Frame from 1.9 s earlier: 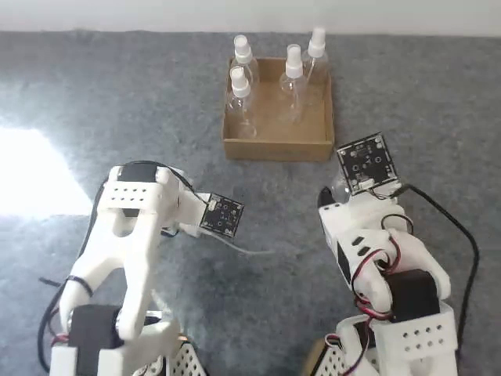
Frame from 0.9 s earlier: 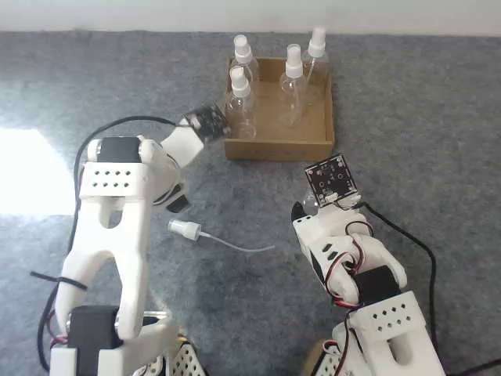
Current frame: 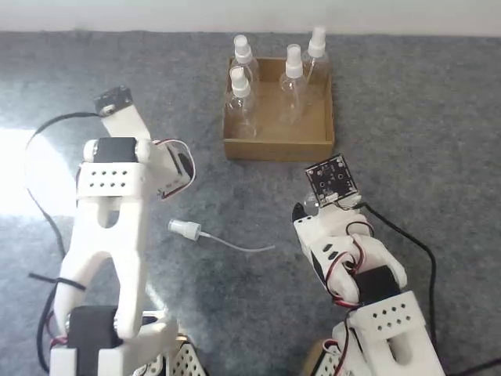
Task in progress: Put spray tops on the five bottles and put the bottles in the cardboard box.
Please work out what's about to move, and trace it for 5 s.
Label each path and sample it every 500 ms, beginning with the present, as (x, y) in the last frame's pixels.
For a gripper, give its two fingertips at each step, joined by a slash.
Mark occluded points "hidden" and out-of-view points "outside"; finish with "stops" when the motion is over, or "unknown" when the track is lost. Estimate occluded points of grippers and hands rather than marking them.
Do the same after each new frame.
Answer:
white spray top with tube: (205, 235) (205, 235) (205, 235) (197, 248) (188, 243) (179, 239) (173, 242) (174, 244) (176, 245) (172, 243) (165, 226)
left gripper: (146, 211)/(172, 191) (153, 227)/(181, 208) (164, 237)/(197, 217) (167, 227)/(196, 211) (162, 221)/(194, 206) (158, 215)/(192, 201) (154, 222)/(176, 214) (155, 227)/(175, 220) (157, 230)/(177, 223) (155, 227)/(174, 221) (148, 209)/(168, 203)

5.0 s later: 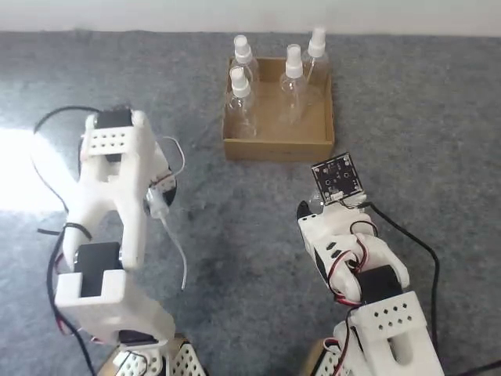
white spray top with tube: (165, 226) (157, 202) (149, 183) (143, 173) (144, 155) (188, 116) (219, 117) (250, 117) (263, 144) (272, 166) (282, 178)
clear plastic bottle: (322, 208) (324, 207) (318, 198) (300, 199) (289, 207) stops
left gripper: (148, 209)/(168, 203) (140, 185)/(159, 178) (128, 163)/(148, 155) (119, 149)/(139, 139) (116, 121)/(135, 111) (162, 95)/(183, 82) (196, 96)/(216, 84) (230, 96)/(250, 86) (247, 123)/(268, 115) (261, 150)/(282, 146) (274, 169)/(295, 168)
right gripper: (302, 201)/(336, 190) (302, 201)/(338, 187) (294, 192)/(332, 175) (274, 192)/(311, 172) (264, 201)/(298, 179) stops

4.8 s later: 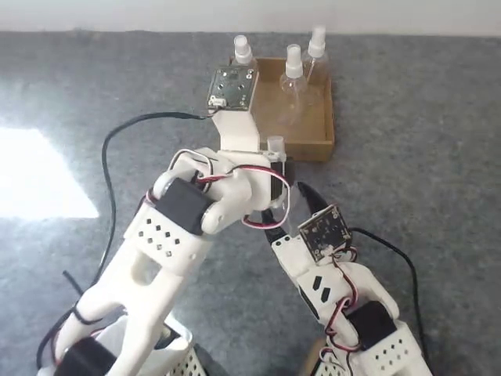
white spray top with tube: (281, 176) (283, 181) (285, 186) (291, 192) (289, 196) (289, 194) (295, 191) (312, 181) (334, 159) (328, 129) (324, 103)
clear plastic bottle: (288, 209) (290, 209) (292, 208) (294, 208) (293, 208) (293, 208) (298, 205) (315, 195) (331, 168) (323, 137) (321, 117)
left gripper: (273, 165)/(293, 164) (276, 174)/(297, 174) (278, 183)/(302, 183) (273, 175)/(335, 190) (217, 156)/(282, 157) (144, 173)/(203, 154) (123, 185)/(175, 162) (121, 190)/(170, 165) stops
right gripper: (263, 204)/(297, 182) (265, 203)/(299, 181) (267, 202)/(301, 179) (269, 201)/(305, 179) (268, 201)/(301, 181) (268, 200)/(302, 181) (274, 198)/(308, 179) (289, 186)/(326, 171) (305, 156)/(346, 142) (298, 125)/(341, 110) (299, 103)/(339, 92)

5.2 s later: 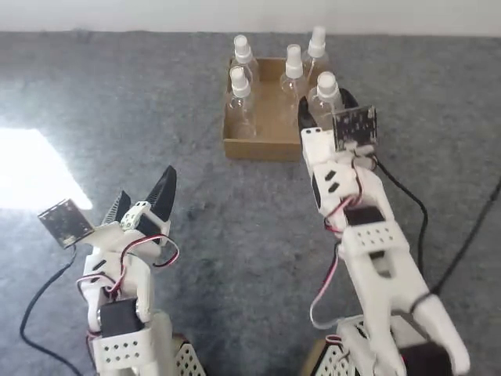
white spray top with tube: (326, 95) (315, 89) (316, 96) (317, 101) (319, 102) stops
clear plastic bottle: (323, 112) (315, 107) (316, 114) (316, 118) (318, 120) stops
right gripper: (303, 96)/(341, 88) (297, 95)/(333, 88) (299, 103)/(335, 96) (300, 109)/(336, 101) (301, 113)/(342, 106) (302, 117)/(349, 110) (302, 125)/(359, 117) (298, 126)/(357, 117) (303, 130)/(346, 123) (308, 133)/(335, 130) (313, 137)/(323, 136)

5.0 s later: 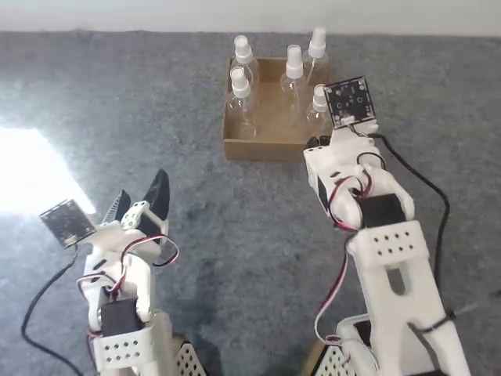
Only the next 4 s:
left gripper: (123, 190)/(162, 168) (124, 187)/(137, 181) (130, 187)/(134, 185) (138, 187)/(142, 186) (145, 203)/(149, 202) (149, 221)/(153, 220) (153, 238)/(157, 237) stops
right gripper: (313, 137)/(323, 136) (320, 155)/(327, 155) (325, 179)/(331, 178) (325, 193)/(330, 193) (320, 210)/(326, 209) (319, 232)/(324, 231) (320, 259)/(326, 258) stops

